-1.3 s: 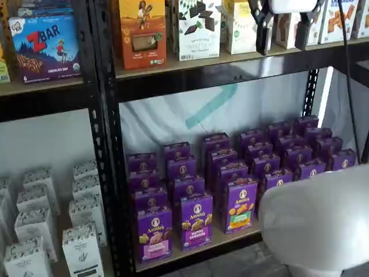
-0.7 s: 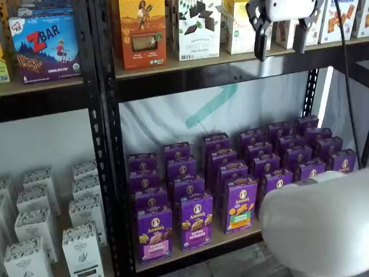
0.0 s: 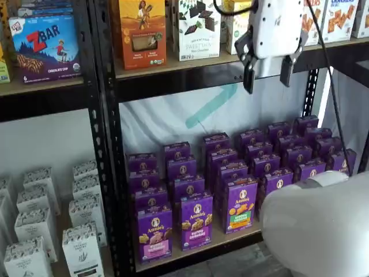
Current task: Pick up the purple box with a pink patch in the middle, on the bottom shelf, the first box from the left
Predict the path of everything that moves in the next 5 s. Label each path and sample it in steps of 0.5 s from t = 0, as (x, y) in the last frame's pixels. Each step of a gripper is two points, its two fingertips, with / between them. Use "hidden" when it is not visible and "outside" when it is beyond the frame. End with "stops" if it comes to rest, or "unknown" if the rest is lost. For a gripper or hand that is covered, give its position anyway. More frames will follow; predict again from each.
white gripper with black fingers: (250, 93)/(286, 87) (239, 119)/(274, 114) (229, 138)/(263, 133) (220, 158)/(254, 152) (211, 178)/(244, 172) (202, 197)/(234, 191) (196, 210)/(226, 204) (191, 219)/(221, 213) (188, 226)/(217, 219) (181, 225)/(210, 219) (174, 224)/(202, 218)

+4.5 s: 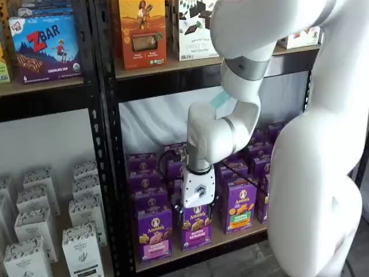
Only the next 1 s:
white gripper with black fingers: (181, 225)/(210, 219) (174, 224)/(202, 218) (167, 223)/(195, 216)

